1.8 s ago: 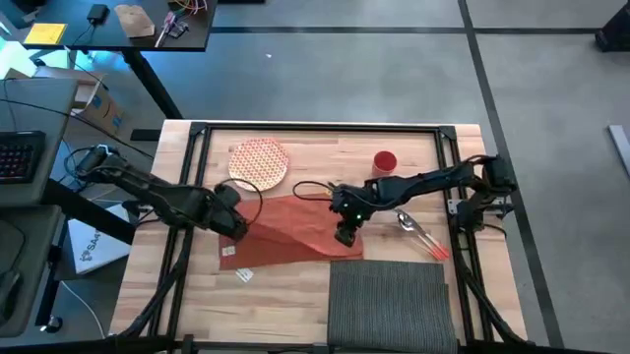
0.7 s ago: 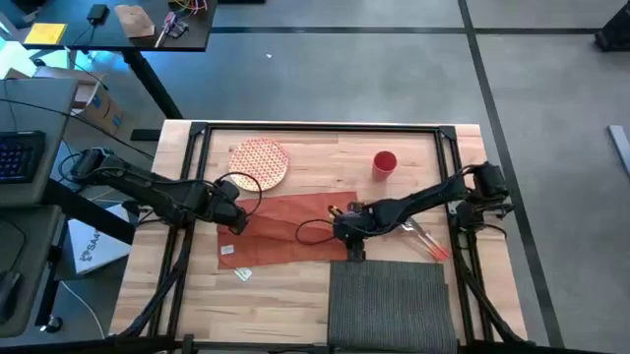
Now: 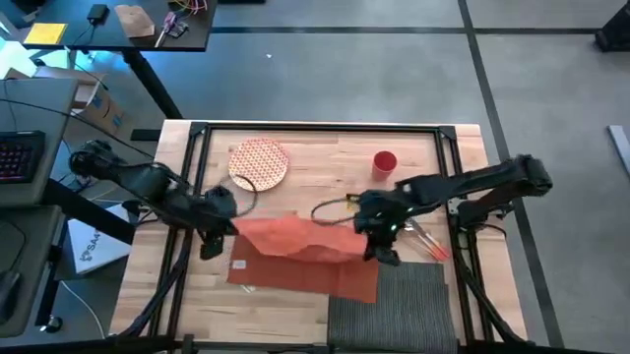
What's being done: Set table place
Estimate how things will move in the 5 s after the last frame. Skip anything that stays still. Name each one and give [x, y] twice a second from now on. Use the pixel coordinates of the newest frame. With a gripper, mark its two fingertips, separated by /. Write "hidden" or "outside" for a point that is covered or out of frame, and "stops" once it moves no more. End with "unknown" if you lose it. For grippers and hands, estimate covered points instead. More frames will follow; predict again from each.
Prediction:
orange cloth napkin: [304, 258] [313, 238] [312, 238] [309, 244] [309, 245] [309, 244] [308, 241] [309, 206] [308, 198] stops
left gripper: [234, 234]/[236, 230] [248, 201]/[250, 197] [261, 189]/[263, 186] [276, 208]/[282, 204] [293, 214]/[298, 211] [293, 198]/[296, 195] [284, 178]/[286, 175] [279, 147]/[282, 144] [270, 148]/[274, 138] [255, 198]/[261, 182] [242, 249]/[249, 229]
right gripper: [365, 256]/[363, 252] [359, 190]/[357, 186] [357, 198]/[356, 195] [362, 234]/[360, 230] [365, 246]/[363, 242] [363, 235]/[361, 231] [359, 213]/[357, 209] [360, 162]/[358, 158] [362, 164]/[357, 155] [361, 214]/[356, 200] [360, 263]/[357, 244]

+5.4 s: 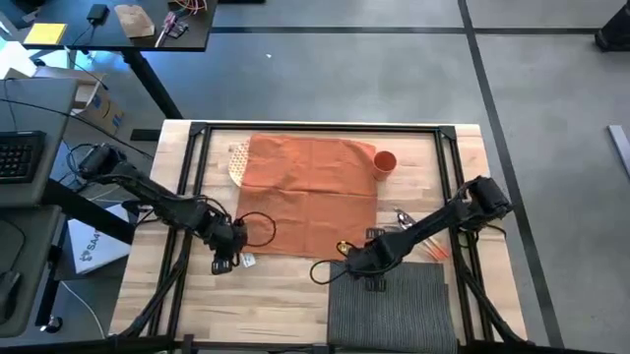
orange cloth napkin: [307, 198] [308, 198] [307, 208] [306, 219] [304, 243] [303, 242] [303, 235] stops
left gripper: [237, 261]/[245, 240] [238, 253]/[242, 246] [237, 259]/[240, 255] [236, 270]/[239, 266] [226, 277]/[229, 273] [238, 254]/[241, 251] [251, 241]/[254, 238] [249, 235]/[256, 226] [241, 249]/[251, 237] [239, 260]/[247, 249] [238, 261]/[242, 256]
right gripper: [361, 273]/[359, 251] [364, 265]/[363, 256] [369, 266]/[368, 261] [373, 270]/[372, 266] [376, 272]/[375, 268] [365, 237]/[363, 233] [356, 217]/[354, 213] [358, 217]/[354, 209] [355, 220]/[351, 214] [351, 222]/[348, 218] [350, 223]/[348, 219]

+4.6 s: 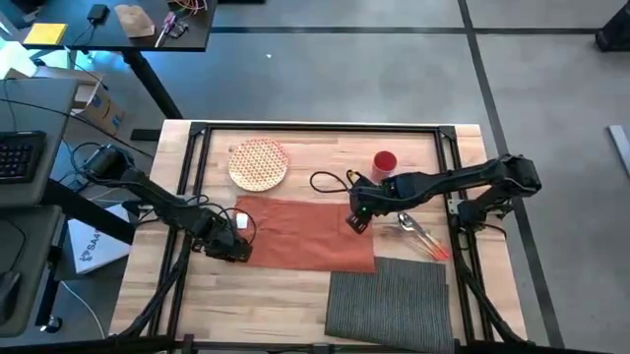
orange cloth napkin: [302, 234] [300, 234] [300, 234] [307, 235] [313, 236] [318, 237] [318, 237] [312, 228] [302, 211] [300, 192] [310, 157]
left gripper: [239, 261]/[247, 250] [237, 262]/[241, 258] [242, 262]/[245, 259] [251, 262]/[254, 259] [259, 262]/[262, 259] [266, 263]/[269, 259] [262, 259]/[265, 255] [255, 227]/[257, 223] [256, 182]/[258, 178] [268, 154]/[270, 150] [279, 124]/[281, 120]
right gripper: [350, 222]/[348, 218] [350, 223]/[348, 219] [348, 223]/[345, 219] [334, 225]/[330, 218] [320, 227]/[314, 216] [306, 233]/[298, 219] [290, 234]/[285, 224] [295, 203]/[294, 198] [318, 180]/[316, 176] [327, 159]/[325, 155] [341, 121]/[339, 117]

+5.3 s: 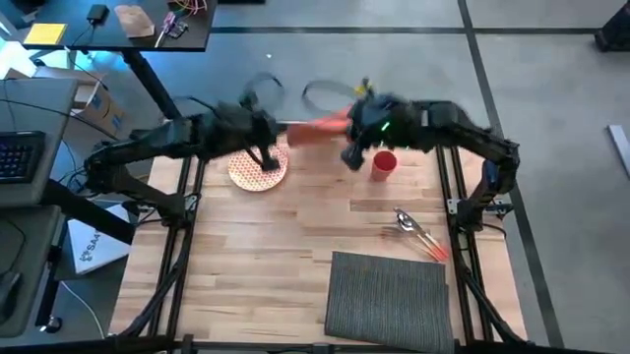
orange cloth napkin: [317, 131] [315, 165] [314, 200] [313, 218] [314, 212] [316, 206] [316, 207] [313, 209] [308, 211] stops
left gripper: [285, 129]/[286, 125] [283, 160]/[285, 156] [281, 191]/[283, 188] [283, 205]/[286, 202] [291, 195]/[294, 192] [288, 194]/[295, 184] [291, 198]/[297, 184] [293, 205]/[297, 190] [290, 211]/[294, 195] [293, 213]/[296, 203] [293, 213]/[296, 208]
right gripper: [349, 121]/[348, 117] [342, 157]/[340, 153] [334, 194]/[332, 190] [330, 211]/[328, 207] [330, 199]/[328, 195] [332, 195]/[326, 187] [331, 202]/[326, 190] [330, 210]/[327, 197] [330, 214]/[327, 202] [330, 214]/[328, 205] [330, 213]/[328, 208]

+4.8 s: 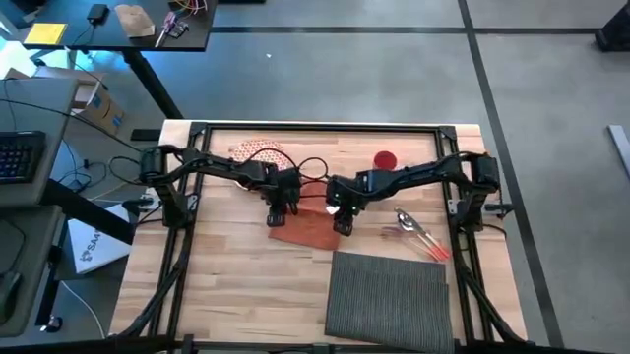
orange cloth napkin: [307, 213] [304, 214] [303, 215] [302, 219] [300, 223] [299, 232] [297, 240] [264, 241] [241, 236] stops
left gripper: [294, 213]/[297, 207] [291, 213]/[294, 208] [289, 214]/[292, 209] [282, 225]/[285, 217] [275, 235]/[278, 224] [286, 236]/[289, 228] [297, 237]/[300, 232] [273, 240]/[276, 236] [247, 240]/[250, 235] [242, 241]/[245, 234] [247, 245]/[251, 236]
right gripper: [331, 213]/[329, 207] [330, 213]/[328, 208] [330, 214]/[328, 209] [332, 225]/[330, 219] [335, 236]/[333, 229] [340, 236]/[340, 223] [345, 235]/[346, 217] [349, 228]/[353, 210] [349, 223]/[355, 204] [356, 236]/[361, 221] [395, 246]/[402, 236]

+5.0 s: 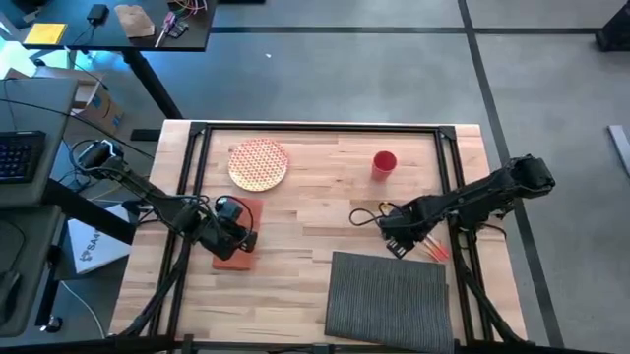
fork with red handle: [420, 241] [421, 240] [337, 235] [317, 227] [316, 232] [316, 233] [315, 232] [304, 232] [267, 236] [237, 238] [236, 235]
left gripper: [247, 245]/[251, 236] [249, 248]/[254, 238] [271, 229]/[274, 224] [301, 207]/[298, 196] [314, 211]/[312, 199] [319, 210]/[318, 204] [319, 209]/[319, 205] [310, 210]/[310, 207] [274, 214]/[275, 211] [242, 216]/[244, 213] [239, 214]/[241, 211]
right gripper: [395, 246]/[402, 236] [409, 240]/[412, 236] [333, 235]/[334, 232] [314, 229]/[314, 226] [313, 234]/[313, 231] [312, 235]/[312, 232] [312, 234]/[312, 230] [316, 234]/[317, 226] [322, 235]/[324, 224] stops

